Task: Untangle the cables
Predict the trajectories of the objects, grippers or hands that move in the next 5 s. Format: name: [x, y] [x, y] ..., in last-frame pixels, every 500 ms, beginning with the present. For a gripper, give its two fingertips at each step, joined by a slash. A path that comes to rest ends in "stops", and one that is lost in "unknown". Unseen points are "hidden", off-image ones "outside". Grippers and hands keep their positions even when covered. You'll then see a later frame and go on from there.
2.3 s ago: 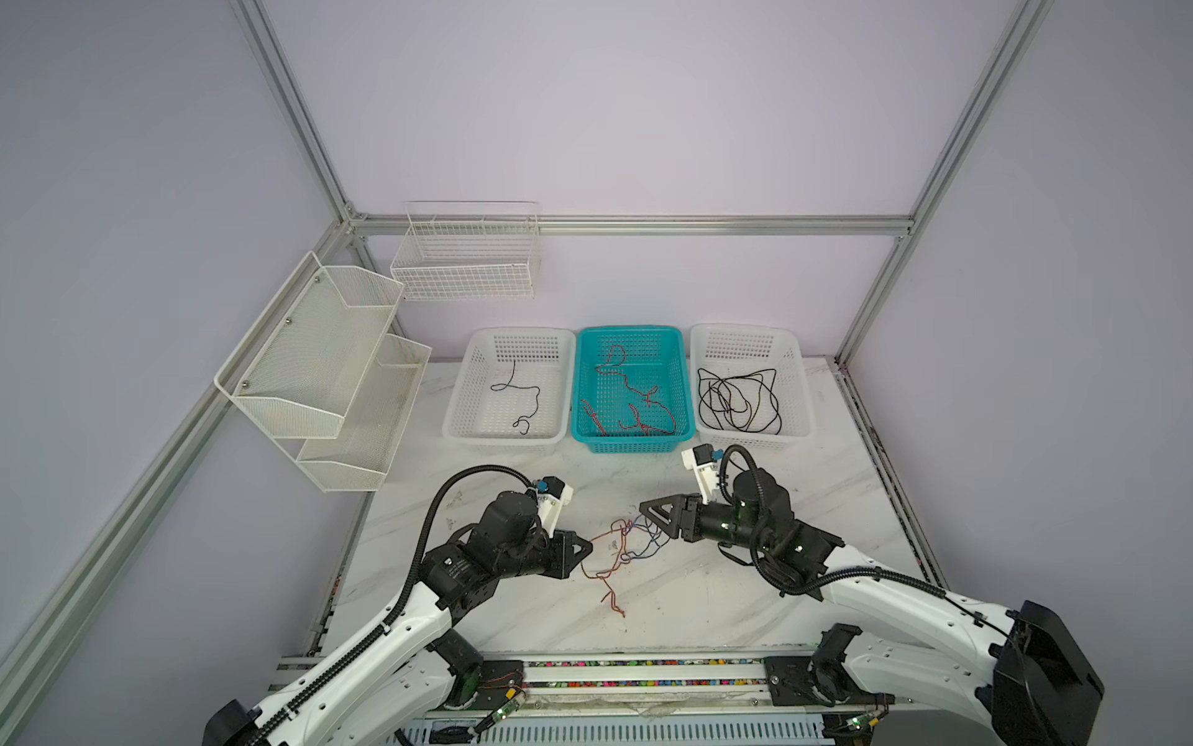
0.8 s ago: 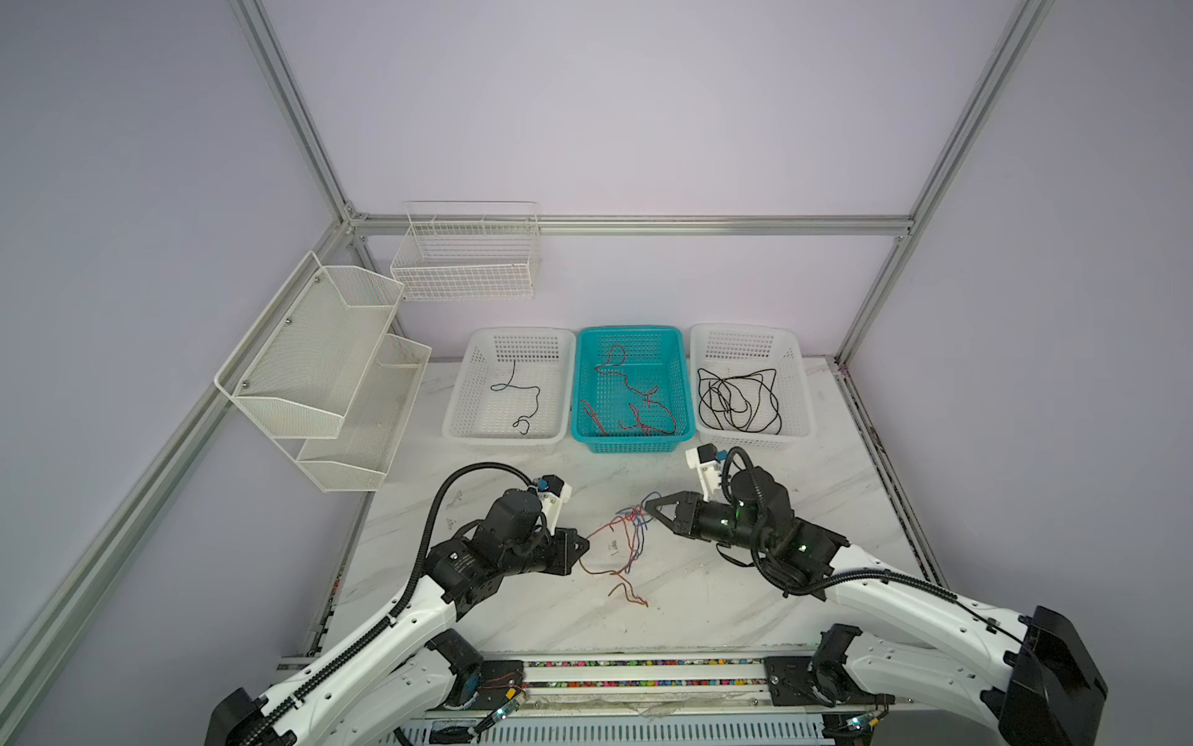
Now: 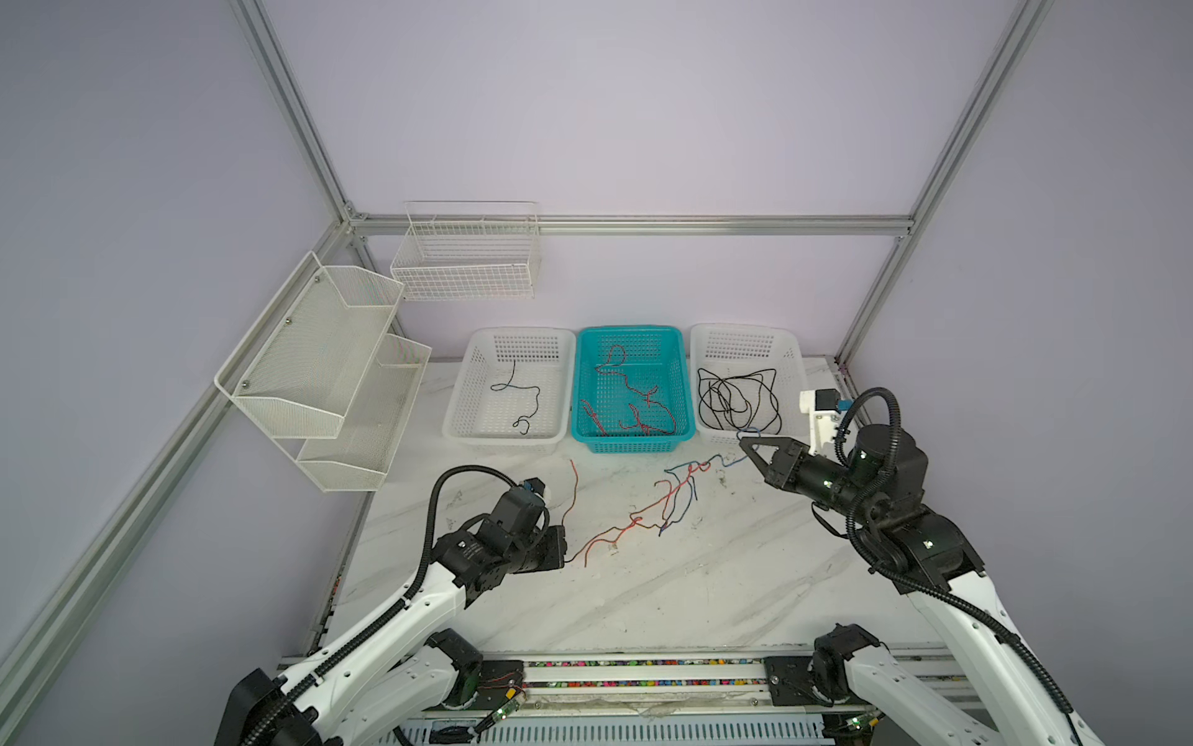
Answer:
red cable: [606, 517] [608, 523] [610, 523] [609, 515] [605, 509] [591, 505] [572, 494] [562, 504] [558, 504] [572, 409] [612, 364]
red cable: [652, 509] [660, 522] [655, 554] [652, 560] [652, 554] [653, 544] [658, 535] [685, 518] [695, 518] [696, 514] [706, 505]
dark blue cable: [690, 489] [693, 501] [671, 544] [651, 550] [640, 535] [638, 533] [631, 529] [663, 515] [678, 520] [675, 516] [682, 505]
robot's left gripper: [563, 547]/[564, 547] [568, 542]/[569, 541] [577, 536]/[578, 536] [577, 522]/[577, 521] [574, 516]/[575, 516] [559, 519]/[560, 519] [518, 507]/[518, 507] [517, 509]/[518, 509] [515, 513]/[516, 513] [517, 410]/[518, 410] [577, 343]/[578, 343]
robot's right gripper: [744, 440]/[746, 441] [741, 447]/[742, 447] [679, 510]/[681, 511] [679, 501]/[693, 501] [664, 545]/[681, 542] [668, 543]/[669, 543] [678, 534]/[679, 534] [717, 504]/[719, 504] [713, 504]/[715, 504] [711, 506]/[713, 506] [729, 504]/[730, 503]

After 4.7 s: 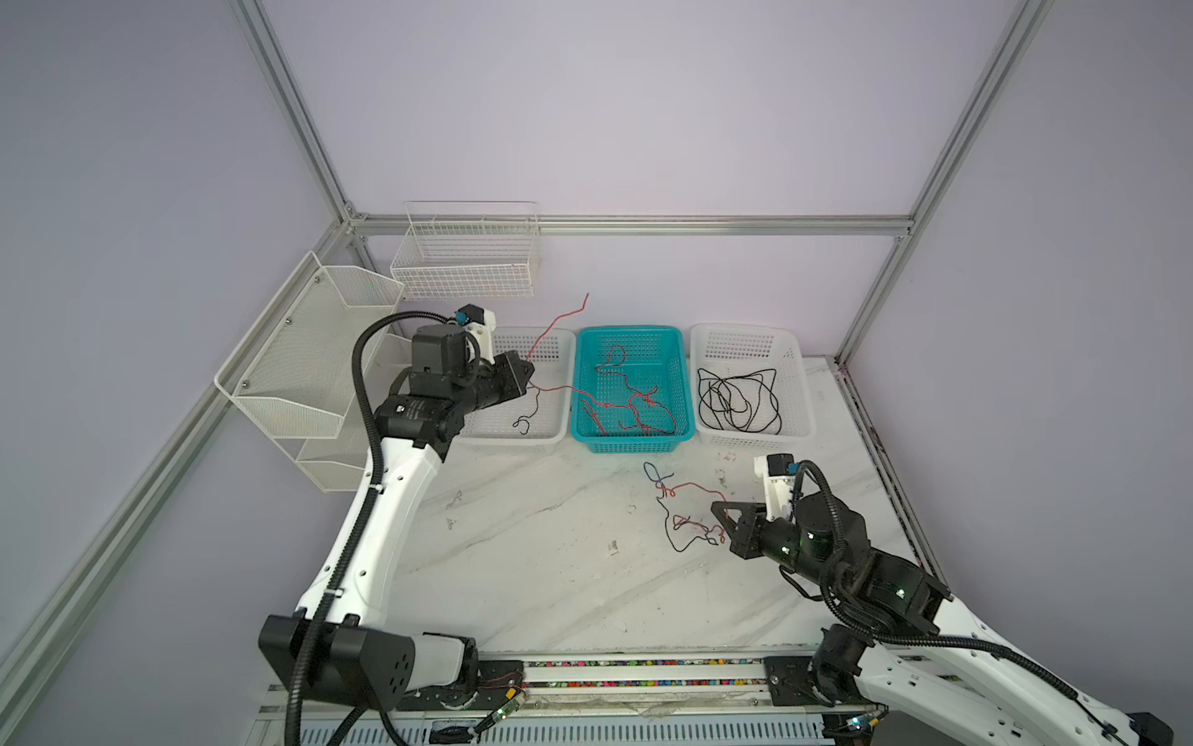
red cable: [580, 364] [628, 364] [628, 385] [629, 394] stops
dark blue cable: [675, 511] [686, 502] [689, 504] [689, 503] [689, 500] [688, 496] [683, 503] [690, 500] [670, 504] [659, 507] [650, 521]
robot's left gripper: [532, 367]/[533, 367] [593, 349]/[594, 348] [609, 378]/[609, 378] [598, 380]/[615, 379] [611, 410]/[634, 409] [643, 468]/[662, 473] [660, 472]/[676, 480] [664, 478]/[671, 482] [660, 478]/[671, 484] [665, 476]/[667, 477] [653, 506]/[653, 506]
robot's right gripper: [714, 505]/[715, 505] [734, 505]/[735, 504] [740, 505]/[741, 505] [740, 504]/[741, 504] [740, 497]/[741, 497] [732, 492]/[733, 492] [724, 495]/[725, 494] [724, 496]/[724, 495] [721, 499]/[721, 499] [715, 505]/[715, 505] [729, 506]/[730, 506]

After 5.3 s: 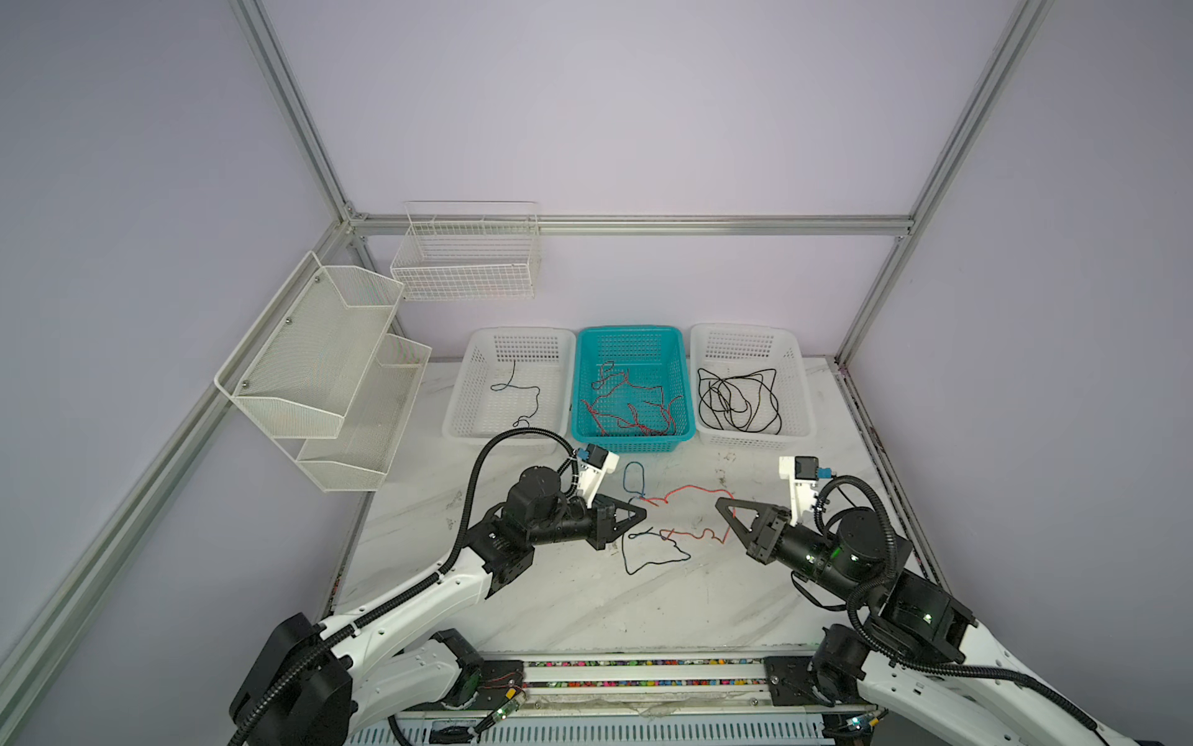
red cable: [693, 511] [676, 495] [661, 492] [656, 493] [654, 493] [691, 469] [674, 430] [652, 400] [634, 405] stops
dark blue cable: [643, 530] [643, 530] [642, 531] [641, 536] [641, 541] [626, 549] [595, 536] [568, 523] [556, 511] [536, 461] [522, 414]
robot's left gripper: [643, 513]/[644, 513] [642, 518]/[643, 518] [641, 519]/[642, 519] [640, 522]/[641, 522] [635, 523]/[636, 524] [624, 529]/[624, 529] [589, 542]/[590, 542] [559, 505]/[560, 506] [544, 496]/[545, 496] [518, 444]/[519, 444] [501, 386]/[502, 386]
robot's right gripper: [719, 500]/[721, 500] [692, 482]/[693, 482] [674, 485]/[675, 485] [680, 485]/[681, 485] [677, 485]/[679, 485] [716, 463]/[718, 464] [715, 442]/[716, 443] [674, 390]/[675, 391] [648, 381]/[660, 386] [673, 342]/[705, 353] [719, 376]/[753, 383]

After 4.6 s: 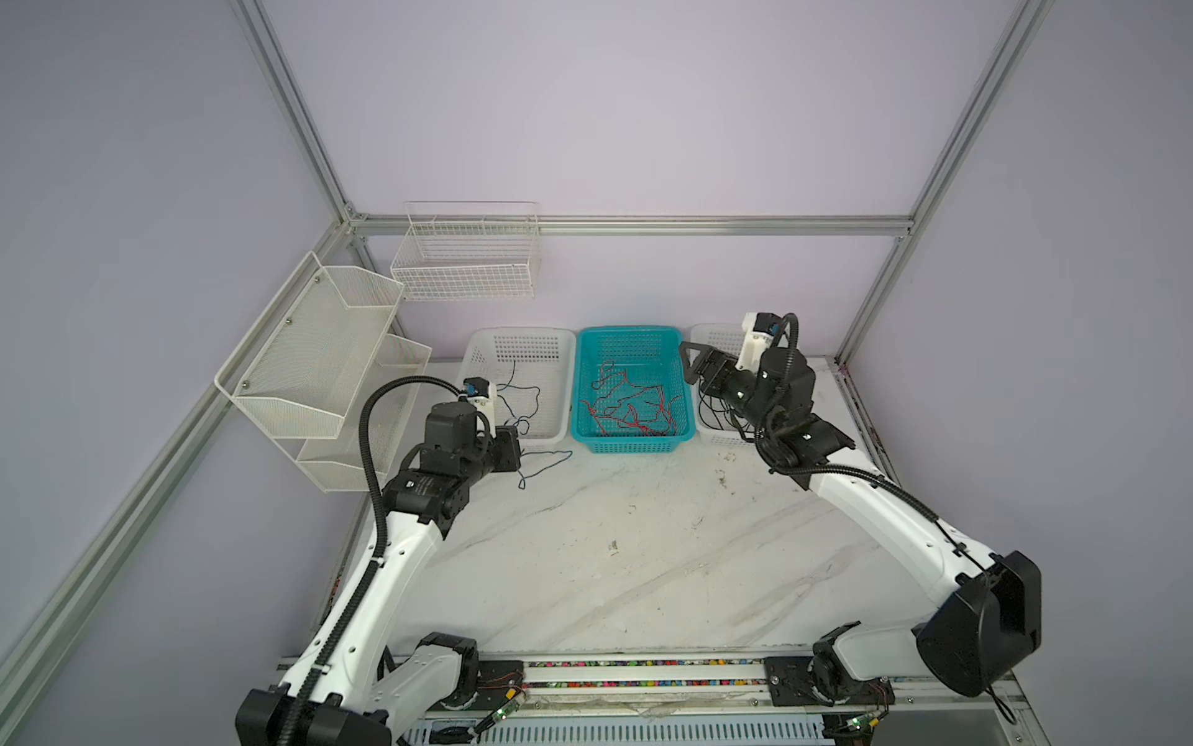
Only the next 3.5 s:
dark blue cable: [531, 449] [520, 405] stops
robot's left gripper: [513, 433]/[514, 433] [503, 383]/[504, 383] [506, 391]/[521, 390] [471, 373]/[519, 365] [446, 469]/[495, 458] [437, 468]/[484, 456] [446, 465]/[492, 456] [446, 460]/[492, 452]
robot's right gripper: [682, 345]/[715, 356] [729, 385]/[763, 390] [754, 417]/[792, 422] [767, 429]/[814, 443] [777, 430]/[828, 446] [765, 434]/[812, 446] [775, 421]/[821, 434] [773, 421]/[818, 433]

